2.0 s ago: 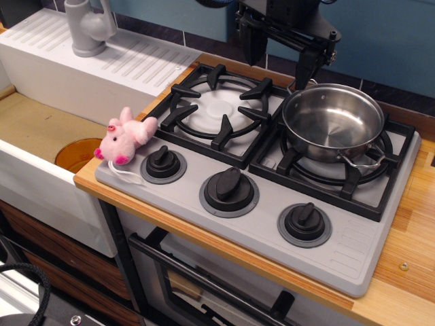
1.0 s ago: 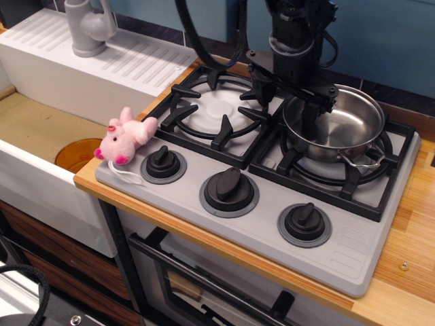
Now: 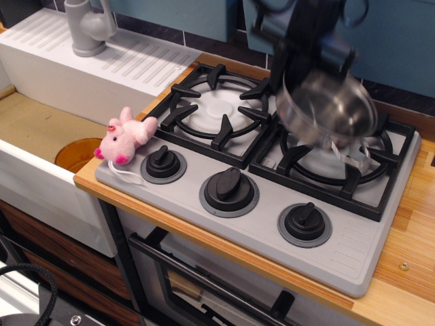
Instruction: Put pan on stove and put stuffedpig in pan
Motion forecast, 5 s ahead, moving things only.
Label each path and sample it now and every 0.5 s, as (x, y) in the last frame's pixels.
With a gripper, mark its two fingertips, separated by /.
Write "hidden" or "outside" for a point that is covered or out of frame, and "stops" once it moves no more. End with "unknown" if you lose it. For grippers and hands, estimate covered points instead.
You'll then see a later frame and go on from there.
steel pan: (326, 111) (295, 45) (222, 38) (218, 51) (212, 76) (212, 81) (225, 94) stops
black robot gripper: (275, 89)/(290, 96) outside (177, 16)/(188, 22) (176, 34)/(187, 40) (173, 62)/(184, 69) (172, 69)/(187, 78) (181, 81)/(207, 100) (159, 40)/(195, 64) (164, 22)/(197, 49) (155, 28)/(189, 55) (123, 53)/(159, 85)

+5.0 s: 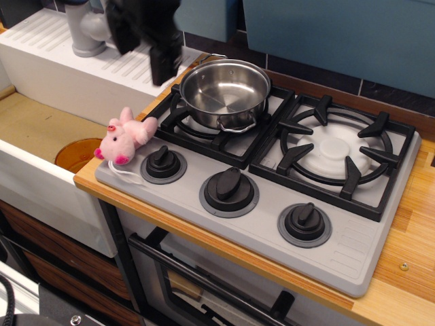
pink stuffed pig: (125, 138) (125, 138) (125, 138) (122, 140) (122, 139) (108, 118) (97, 22) (160, 5) (211, 9) (216, 51) (221, 92)
black robot gripper: (123, 53)/(159, 85) (101, 93)/(138, 125) (95, 109)/(131, 142) (93, 124)/(128, 157) (99, 132)/(128, 158) (90, 108)/(112, 133) (83, 15)/(101, 39) (145, 2)/(162, 18) (200, 1)/(216, 21) (197, 16)/(226, 36) (195, 31)/(237, 52)

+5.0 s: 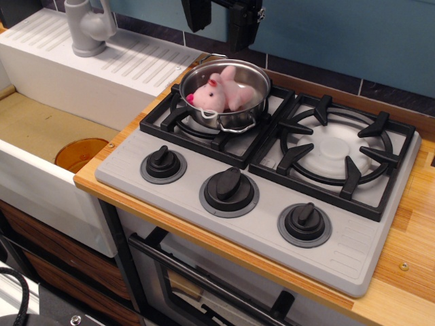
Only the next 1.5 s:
black robot gripper: (195, 31)/(237, 52) (194, 31)/(236, 51) (192, 31)/(236, 51) (205, 26)/(248, 47)

